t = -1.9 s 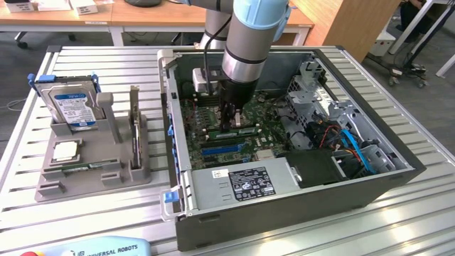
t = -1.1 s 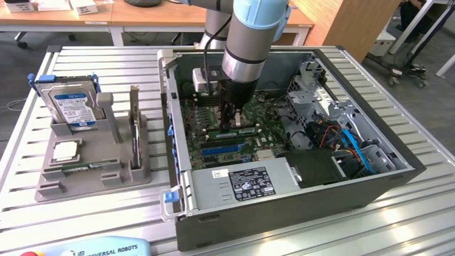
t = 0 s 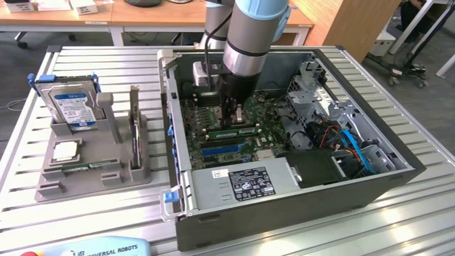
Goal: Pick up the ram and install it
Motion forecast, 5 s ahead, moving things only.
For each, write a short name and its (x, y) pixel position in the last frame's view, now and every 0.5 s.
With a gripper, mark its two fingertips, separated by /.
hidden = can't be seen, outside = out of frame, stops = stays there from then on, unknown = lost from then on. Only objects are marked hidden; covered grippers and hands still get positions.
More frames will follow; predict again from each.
black robot gripper: (225, 128)/(225, 127) (225, 126)/(225, 125) (226, 126)/(226, 124) (228, 125)/(228, 124) (231, 125)/(231, 123) (234, 124)/(234, 123) (238, 124)/(238, 122) stops

